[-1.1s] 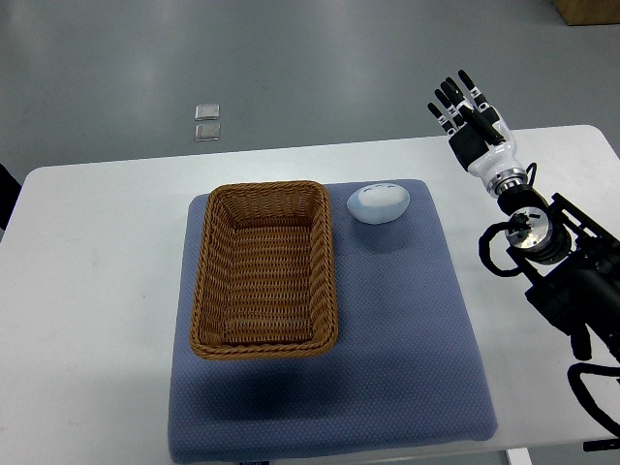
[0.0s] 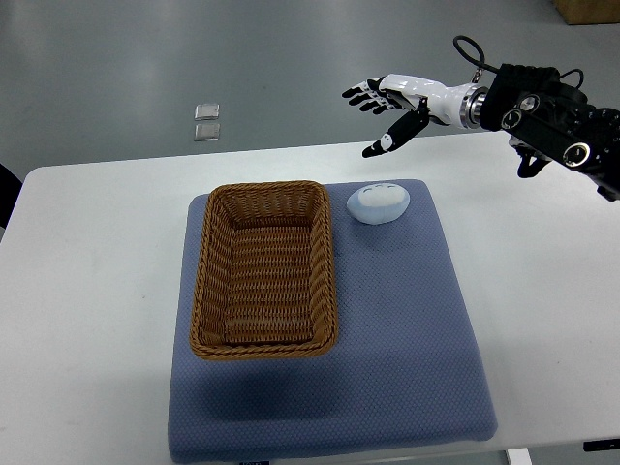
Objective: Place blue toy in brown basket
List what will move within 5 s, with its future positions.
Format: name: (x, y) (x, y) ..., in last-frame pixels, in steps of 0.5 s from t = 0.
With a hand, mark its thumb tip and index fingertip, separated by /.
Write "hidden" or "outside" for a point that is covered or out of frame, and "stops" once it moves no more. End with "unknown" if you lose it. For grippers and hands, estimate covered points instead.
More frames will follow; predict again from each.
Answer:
light blue plush toy: (378, 203) (378, 203) (378, 203) (378, 203) (378, 203) (378, 189) (343, 160) (271, 200) (257, 242) (257, 254) (256, 256)
black and white robot hand: (364, 154)/(343, 95) (381, 166)/(341, 116) (386, 190)/(349, 143) (389, 214)/(354, 167) (388, 224)/(359, 183) (382, 202)/(367, 168) (349, 171)/(331, 134) (280, 213)/(255, 176) (268, 258)/(238, 222) (272, 258)/(231, 219) (291, 178)/(256, 121)

